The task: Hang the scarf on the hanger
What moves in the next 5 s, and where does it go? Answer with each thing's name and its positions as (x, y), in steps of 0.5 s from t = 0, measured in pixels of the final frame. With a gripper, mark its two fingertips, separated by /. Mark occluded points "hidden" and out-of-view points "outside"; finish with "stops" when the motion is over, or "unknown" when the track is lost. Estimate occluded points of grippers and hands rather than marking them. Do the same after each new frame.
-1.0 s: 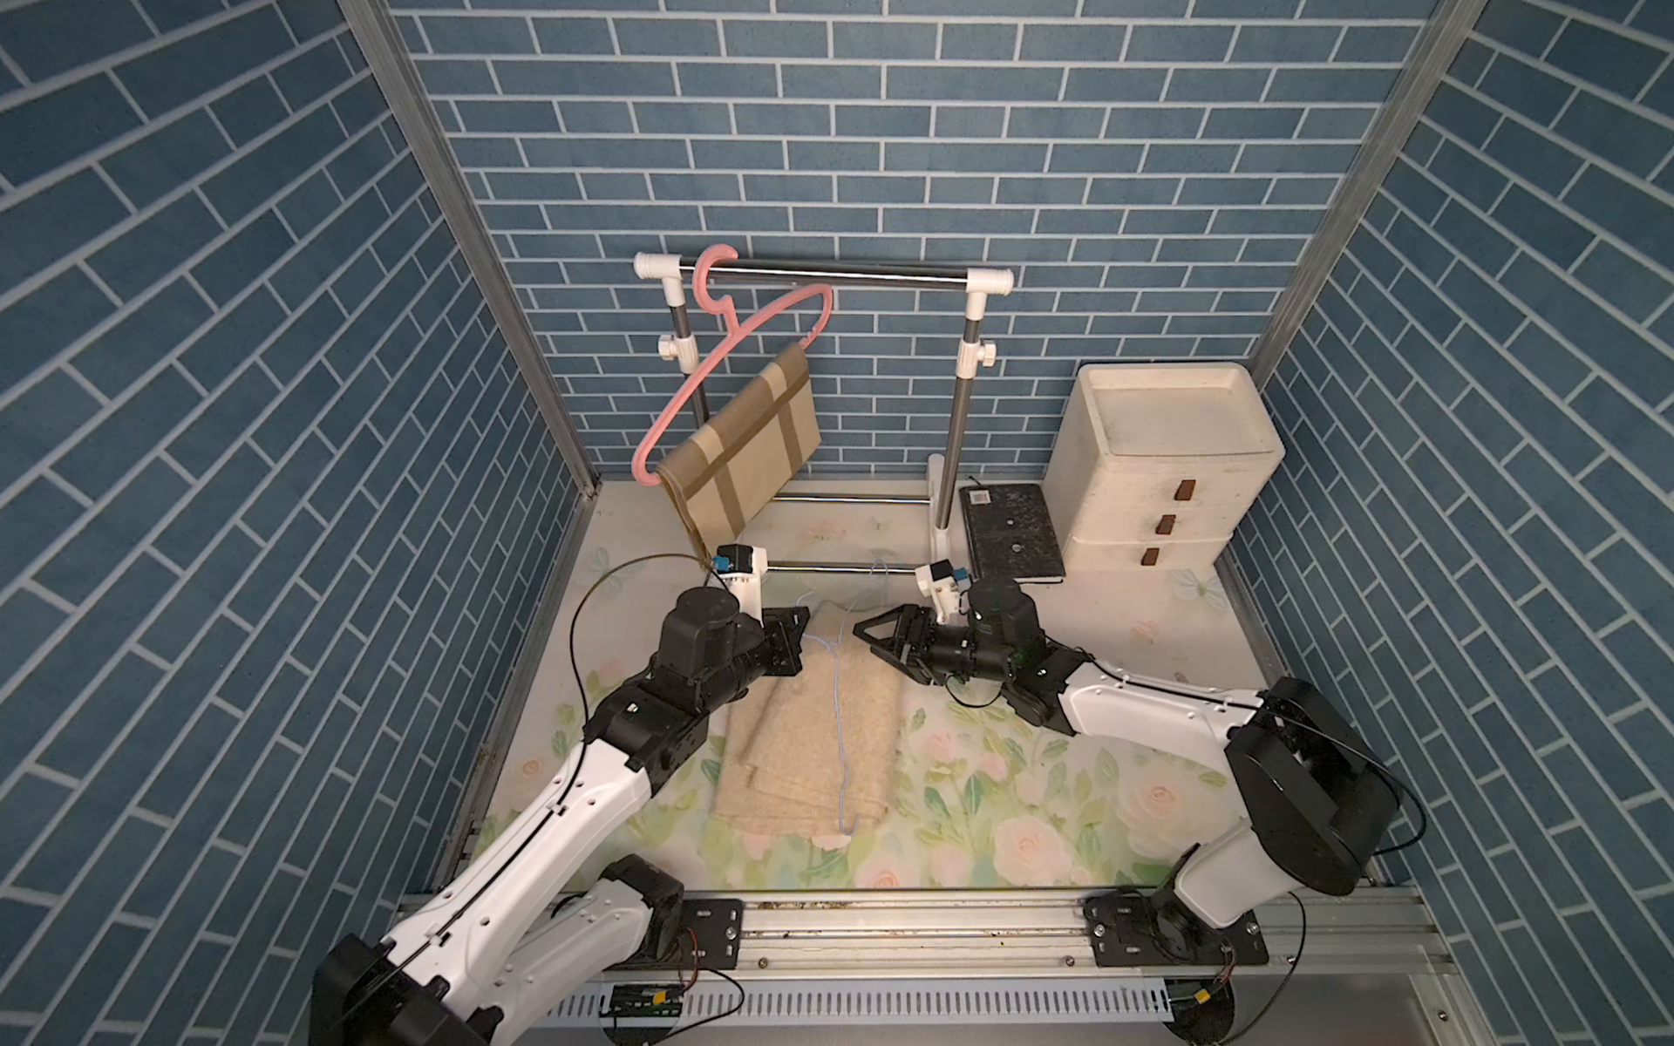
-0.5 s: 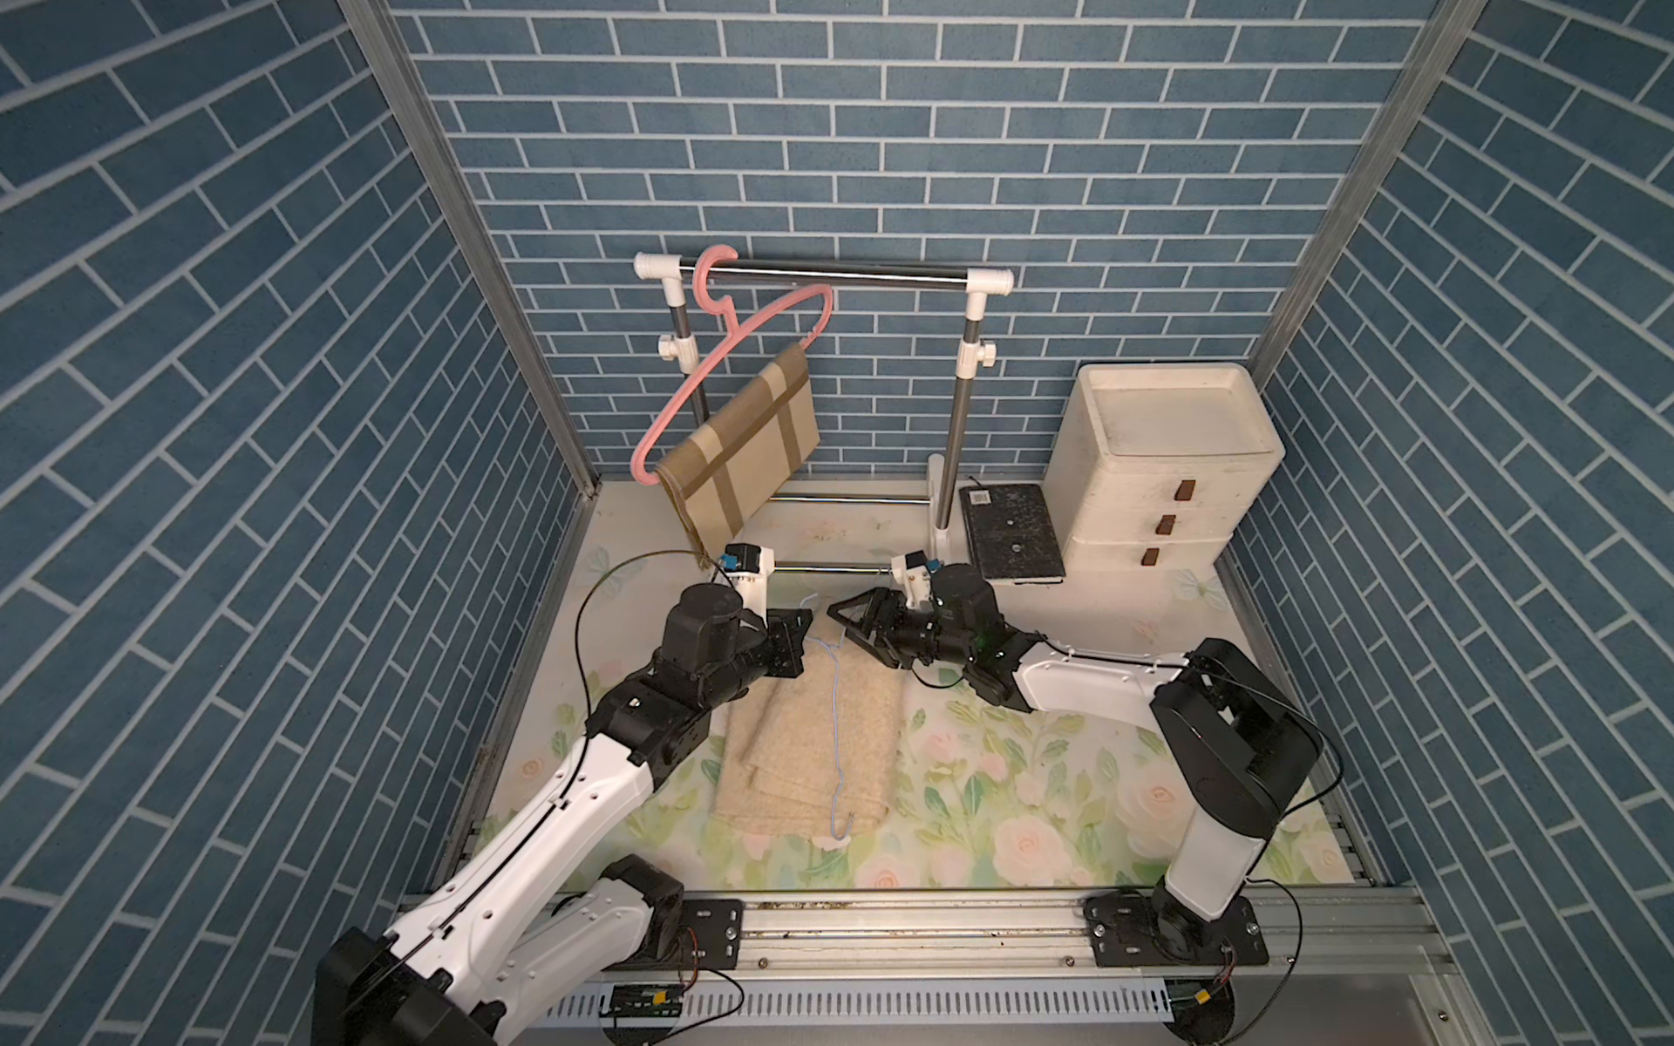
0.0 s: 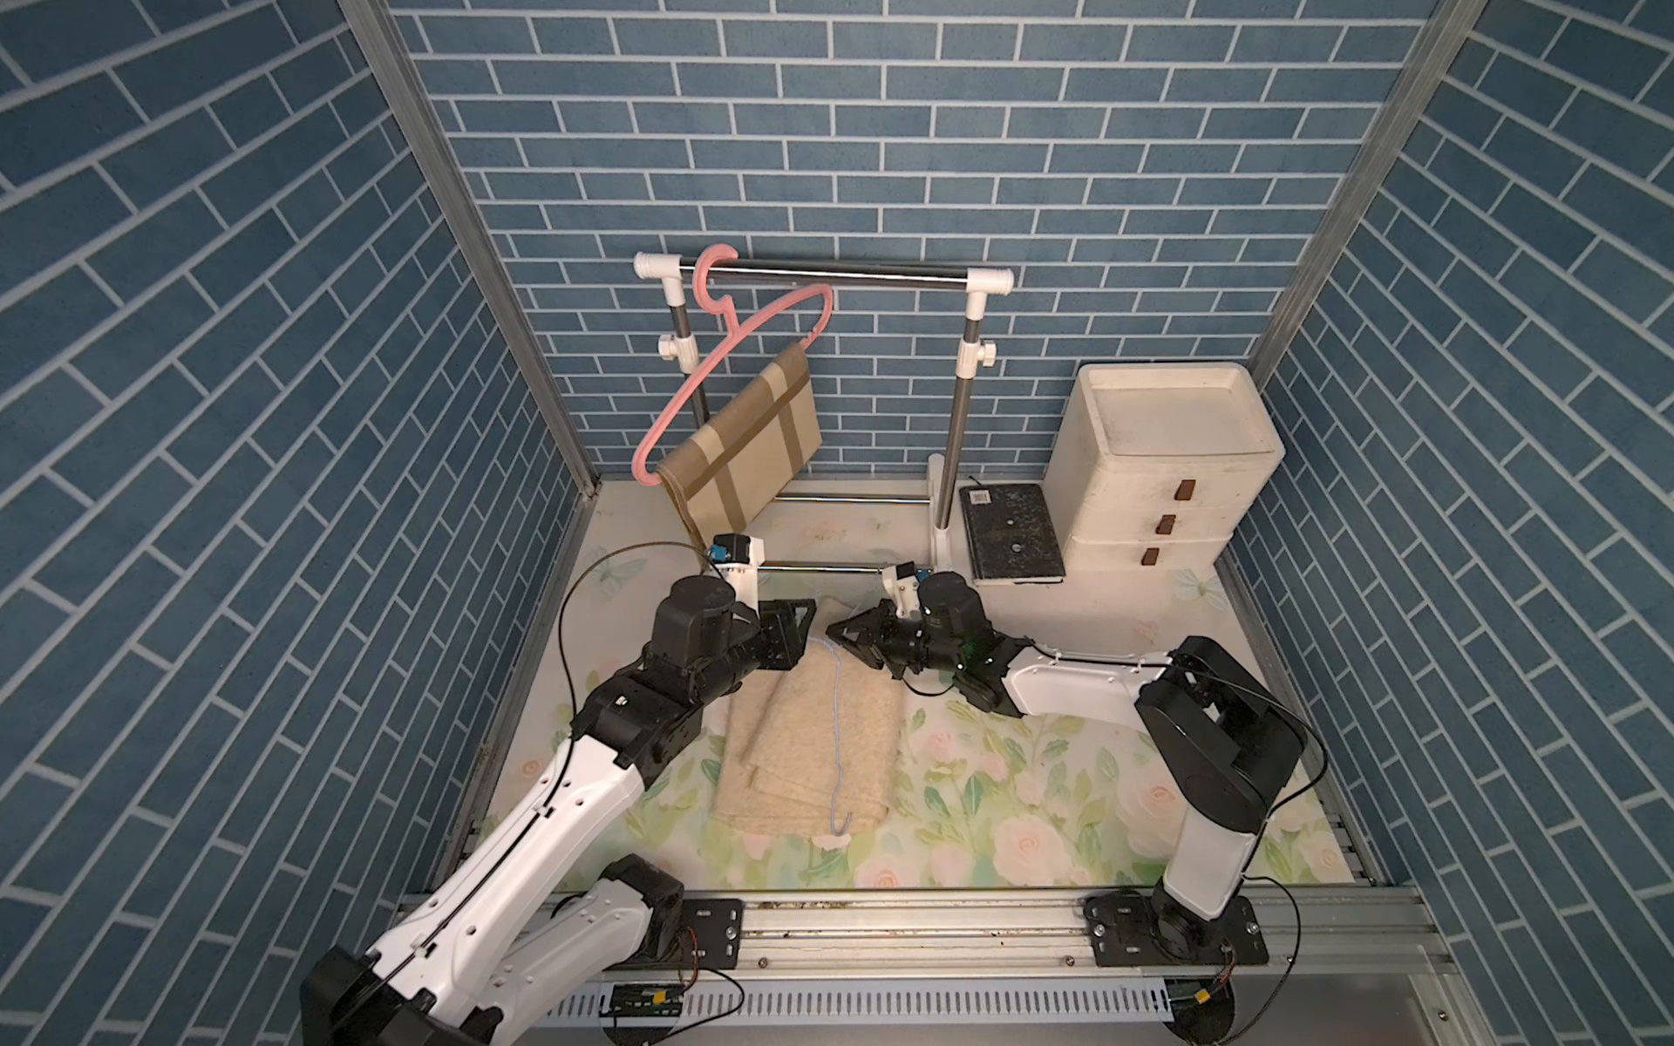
beige scarf: (813, 730) (813, 730) (813, 730) (813, 730) (805, 719) (790, 721) (784, 722) (786, 720) (810, 704) (820, 701) (836, 695)
light blue wire hanger: (837, 714) (842, 714) (842, 714) (842, 714) (836, 707) (830, 712) (841, 710) (855, 685) (866, 652) (868, 642) (873, 634)
robot's left gripper: (787, 606)/(814, 606) (718, 650)/(769, 633) (764, 692)/(804, 675) (780, 717)/(809, 704) (783, 679)/(786, 678) (720, 691)/(723, 689) (715, 717)/(720, 714) (708, 641)/(744, 629) (780, 631)/(809, 636) (845, 638)/(875, 644) (871, 644)/(874, 645)
robot's right gripper: (828, 631)/(830, 632) (837, 634)/(838, 635) (837, 633)/(838, 635) (837, 633)/(838, 635) (834, 634)/(835, 636) (812, 636)/(814, 638) (833, 645)/(834, 646) (846, 617)/(847, 619) (864, 569)/(865, 571) (865, 557)/(865, 559) (864, 550)/(865, 552)

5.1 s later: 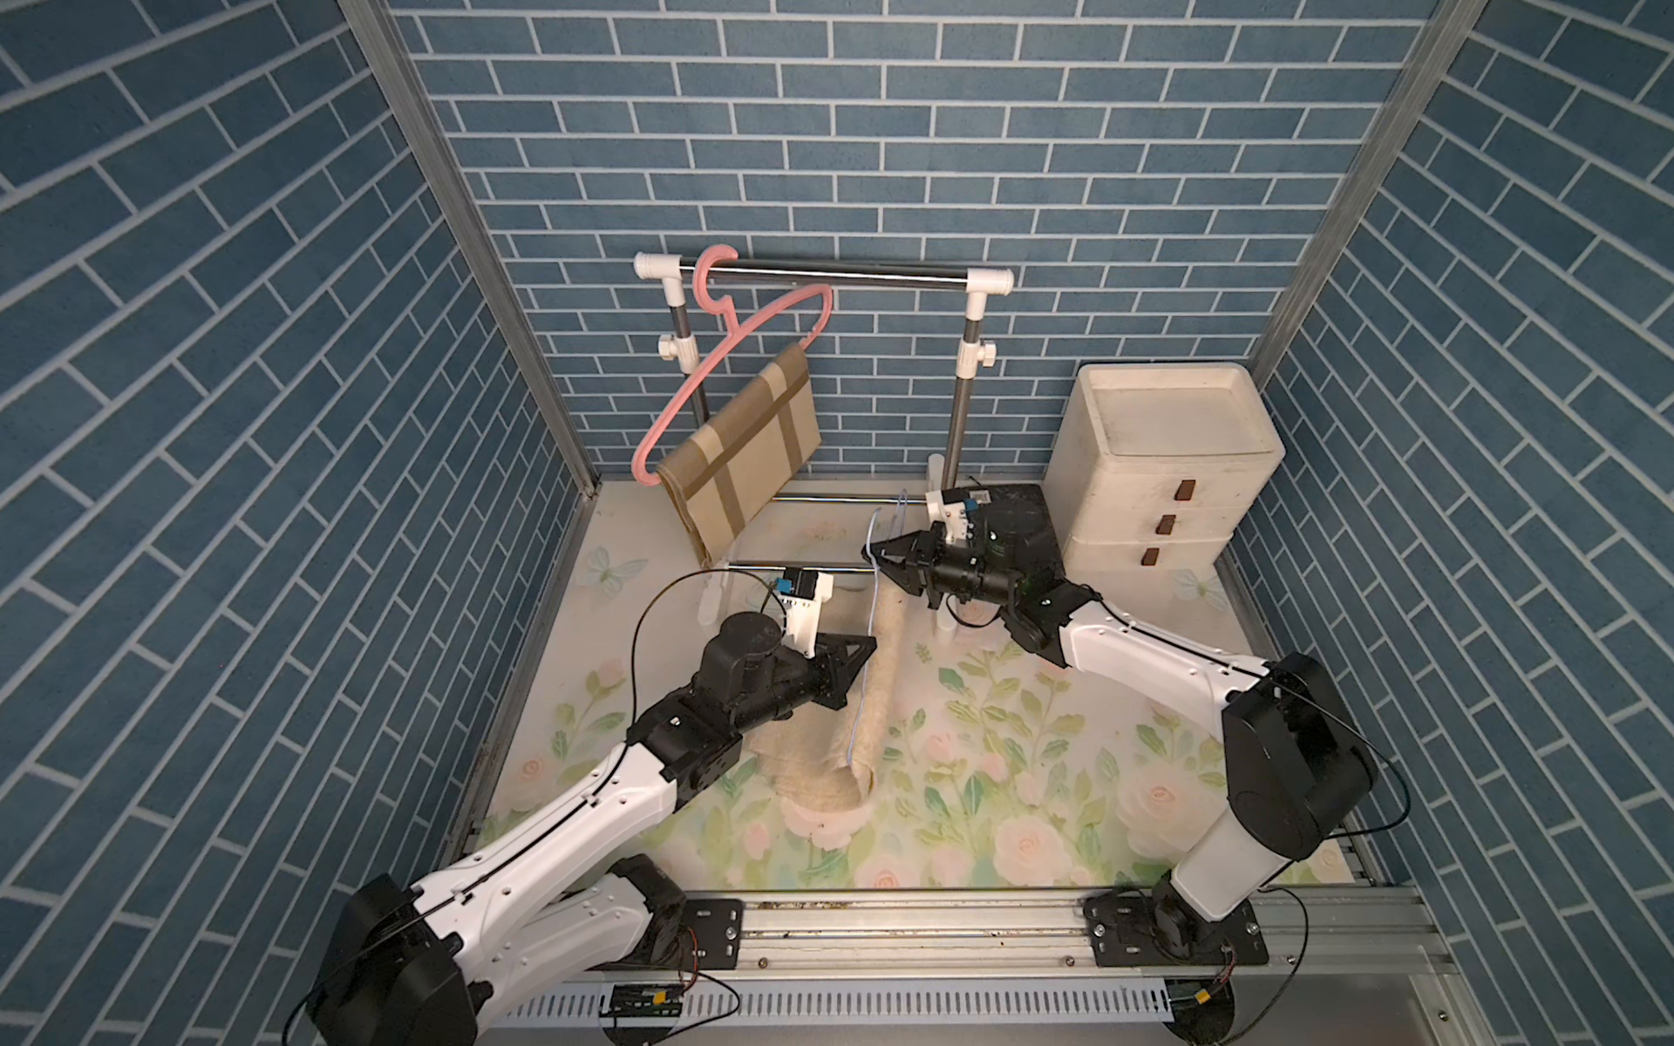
beige scarf: (840, 693) (863, 672) (854, 539) (854, 489) stops
light blue wire hanger: (874, 633) (868, 615) (864, 460) (862, 414) stops
robot's left gripper: (873, 643)/(876, 644) (870, 602)/(873, 602) (870, 451)/(874, 451) (859, 393)/(863, 393) (840, 400)/(851, 399) (737, 446)/(798, 448) (621, 621)/(694, 594) (609, 660)/(678, 626) (620, 649)/(689, 628) (636, 644)/(705, 634) (621, 618)/(689, 602)
robot's right gripper: (864, 549)/(865, 551) (894, 516)/(900, 528) (983, 505)/(1001, 521) (1008, 528)/(1029, 546) (1016, 535)/(1037, 554) (1096, 519)/(1150, 539) (1152, 606)/(1226, 628) (1123, 638)/(1194, 649) (1096, 626)/(1163, 626) (1103, 611)/(1170, 611) (1102, 611)/(1169, 611)

